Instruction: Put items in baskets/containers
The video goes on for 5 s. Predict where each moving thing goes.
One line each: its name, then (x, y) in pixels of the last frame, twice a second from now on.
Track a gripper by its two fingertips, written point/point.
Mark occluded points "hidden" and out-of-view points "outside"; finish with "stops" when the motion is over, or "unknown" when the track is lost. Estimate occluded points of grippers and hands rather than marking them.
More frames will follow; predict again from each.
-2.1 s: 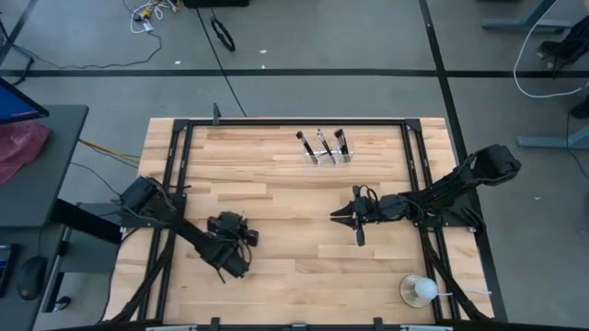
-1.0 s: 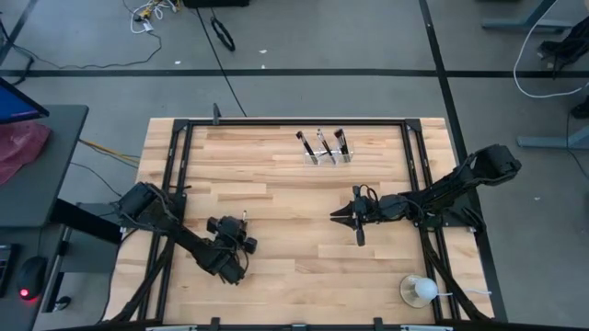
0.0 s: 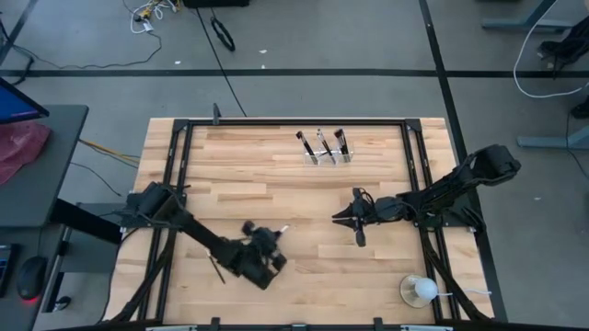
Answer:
fan-tipped makeup brush: (276, 234) (321, 232) (324, 233) (324, 233) (323, 232) (325, 212) hidden hidden (349, 144) stops
robot's left gripper: (278, 233)/(279, 233) (323, 231)/(323, 232) (326, 232)/(327, 233) (326, 232)/(327, 233) (326, 229)/(327, 232) (319, 222)/(324, 236) (313, 217)/(320, 230) (313, 216)/(320, 229) (313, 216)/(320, 229) (313, 216)/(320, 229) (301, 234)/(304, 249)
robot's right gripper: (332, 221)/(332, 217) (329, 233)/(328, 224) (330, 239)/(328, 229) (331, 234)/(331, 227) (331, 232)/(331, 231) (334, 216)/(334, 216) (357, 169)/(357, 169) (354, 145)/(354, 145) (351, 144)/(352, 143) (342, 137)/(346, 132) (333, 163)/(335, 157)

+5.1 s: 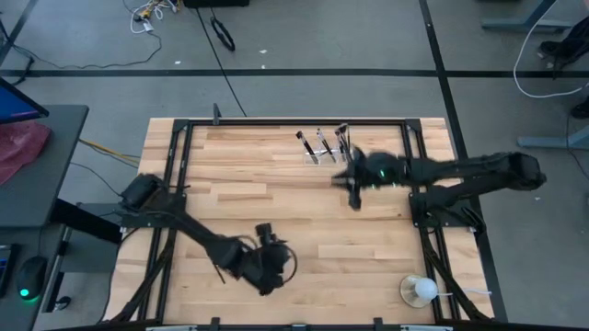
thin black makeup brush: (214, 265) hidden hidden hidden hidden (236, 250) (236, 251) (239, 249) (255, 241) (303, 249) (307, 240)
robot's left gripper: (291, 240)/(293, 255) (219, 261)/(232, 267) (205, 258)/(219, 260) (225, 247)/(230, 249) (247, 236)/(250, 239) (229, 246)/(237, 254) (231, 248)/(236, 254) (237, 250)/(238, 250) (257, 241)/(258, 242) (304, 248)/(304, 249) (322, 223)/(322, 224)
robot's right gripper: (331, 179)/(332, 174) (338, 209)/(338, 206) (338, 208)/(338, 204) (338, 207)/(338, 204) (338, 207)/(338, 204) (338, 207)/(338, 204) (338, 207)/(338, 204) (338, 207)/(338, 204) (339, 210)/(339, 207) (334, 220)/(334, 214) (334, 232)/(332, 220)

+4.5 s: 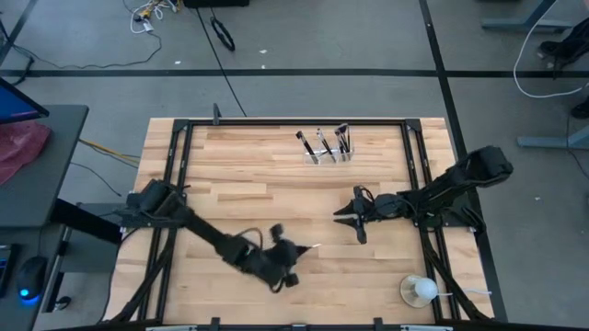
thin black makeup brush: (303, 249) (307, 240) (311, 231) (315, 221) (319, 211) (338, 161) (327, 153) (328, 151) stops
robot's left gripper: (304, 248)/(304, 249) (322, 223)/(322, 224) (322, 222)/(322, 223) (322, 221)/(322, 223) (318, 217)/(320, 226) (312, 213)/(316, 223) stops
robot's right gripper: (334, 220)/(334, 214) (334, 232)/(332, 220) (327, 227)/(325, 215) (326, 223)/(325, 222) (328, 210)/(328, 209) (341, 157)/(341, 157) (333, 146)/(333, 146) (330, 146)/(331, 144) (323, 134)/(327, 129) (328, 149)/(329, 146) (360, 195)/(360, 194)

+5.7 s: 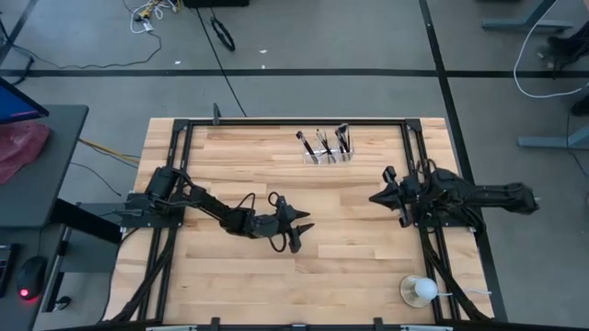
robot's left gripper: (311, 214)/(315, 224) (311, 214)/(315, 224) (310, 213)/(315, 222) (311, 212)/(315, 221) (311, 211)/(315, 221) (312, 214)/(312, 215) (259, 186)/(259, 186) (242, 186)/(242, 186) (233, 186)/(233, 186) (228, 188)/(228, 189) (230, 193)/(230, 194)

